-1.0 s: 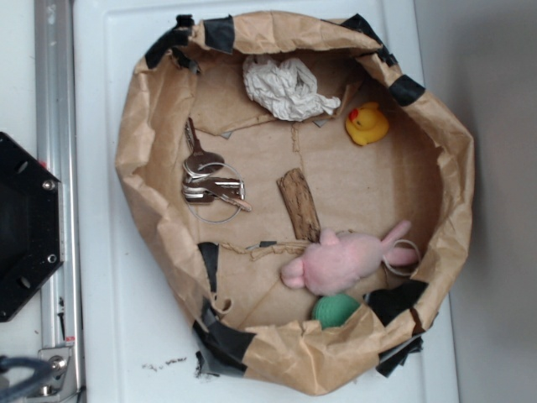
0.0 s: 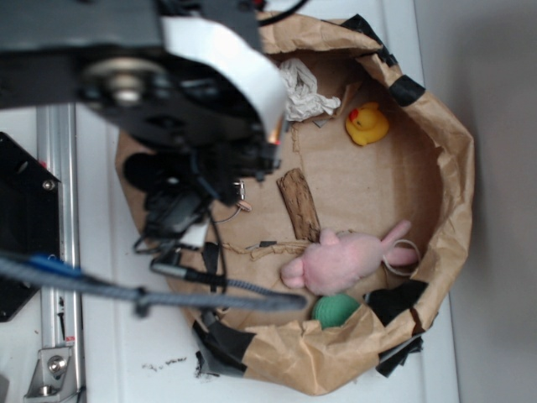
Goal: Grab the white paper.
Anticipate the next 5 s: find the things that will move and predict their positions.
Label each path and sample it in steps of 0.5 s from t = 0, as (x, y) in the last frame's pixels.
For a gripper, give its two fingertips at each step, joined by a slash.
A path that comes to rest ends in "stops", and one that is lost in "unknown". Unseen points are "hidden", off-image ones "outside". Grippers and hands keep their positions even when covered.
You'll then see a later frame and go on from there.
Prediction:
crumpled white paper: (287, 88) (287, 88) (287, 88) (287, 88) hidden hidden hidden hidden (252, 86) stops
robot's right gripper: (218, 125)/(189, 223) (264, 124)/(255, 212) (267, 128)/(257, 216) (314, 141)/(276, 212) (318, 119)/(271, 178) (315, 93)/(267, 149) (326, 78)/(281, 131) (319, 84)/(288, 123) (296, 127)/(285, 154) (295, 153)/(290, 181) (296, 118)/(264, 181)

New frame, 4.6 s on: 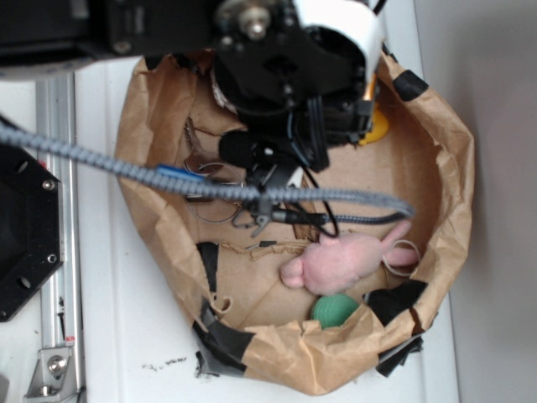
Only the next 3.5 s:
crumpled white paper: (252, 86) (251, 84) (250, 82) hidden hidden hidden hidden (262, 160)
robot's right gripper: (296, 145)/(288, 180) (301, 115)/(259, 182) (303, 91)/(253, 150) (299, 67)/(250, 117) (297, 56)/(249, 107) (290, 65)/(260, 101) (284, 104)/(265, 145) (304, 140)/(307, 197)

